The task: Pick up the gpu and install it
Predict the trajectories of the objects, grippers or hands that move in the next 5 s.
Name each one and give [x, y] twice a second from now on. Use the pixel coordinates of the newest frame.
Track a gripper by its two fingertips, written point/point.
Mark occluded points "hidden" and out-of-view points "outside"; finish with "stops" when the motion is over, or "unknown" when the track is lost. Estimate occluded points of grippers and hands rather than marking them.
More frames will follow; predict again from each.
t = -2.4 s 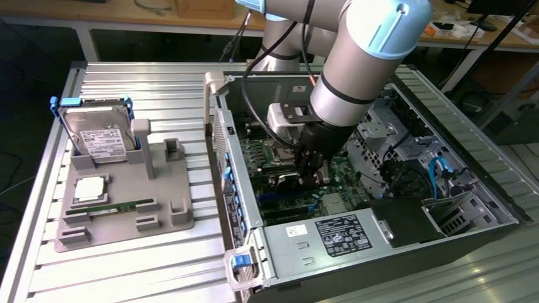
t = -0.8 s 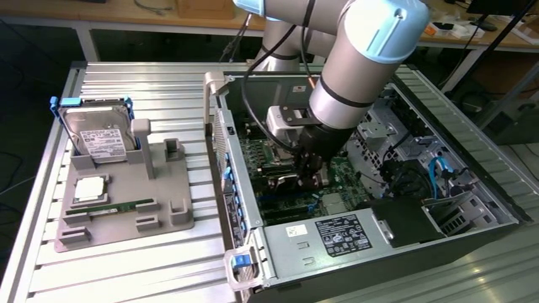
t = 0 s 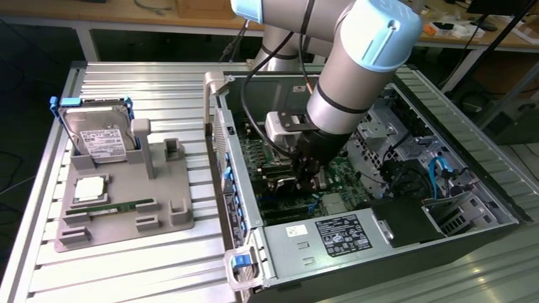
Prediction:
gripper: [291, 182]/[293, 190] [291, 182]/[293, 190] [291, 182]/[293, 190] [291, 182]/[293, 190] [290, 179]/[294, 192] [290, 179]/[295, 193] [290, 178]/[295, 192] [292, 174]/[296, 188] [293, 171]/[298, 186] stops

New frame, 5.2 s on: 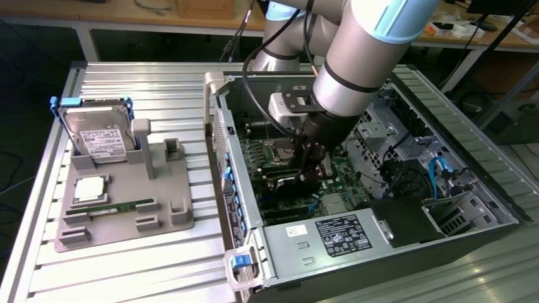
gripper: [294, 166]/[299, 181] [294, 166]/[299, 181] [295, 168]/[299, 179] [296, 173]/[297, 174] [296, 173]/[297, 173] [296, 172]/[297, 173] [296, 172]/[296, 173] [296, 172]/[296, 172] [296, 172]/[296, 172] [293, 172]/[293, 173] [288, 173]/[288, 173]

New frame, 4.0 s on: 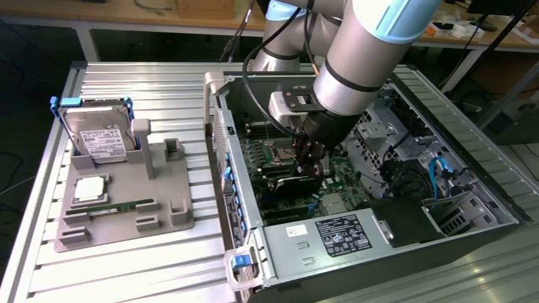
gripper: [296, 172]/[296, 172] [293, 172]/[293, 173] [288, 173]/[288, 173] [278, 174]/[278, 174] [271, 175]/[271, 175] [262, 175]/[262, 176] stops

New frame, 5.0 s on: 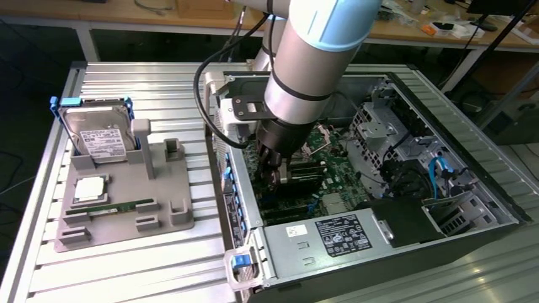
gripper: [261, 179]/[261, 179] [261, 179]/[261, 179] [260, 181]/[260, 181] [260, 181]/[260, 181] [260, 180]/[260, 181] [261, 178]/[262, 178] [262, 175]/[262, 175] [263, 174]/[263, 174] [263, 172]/[263, 172] stops

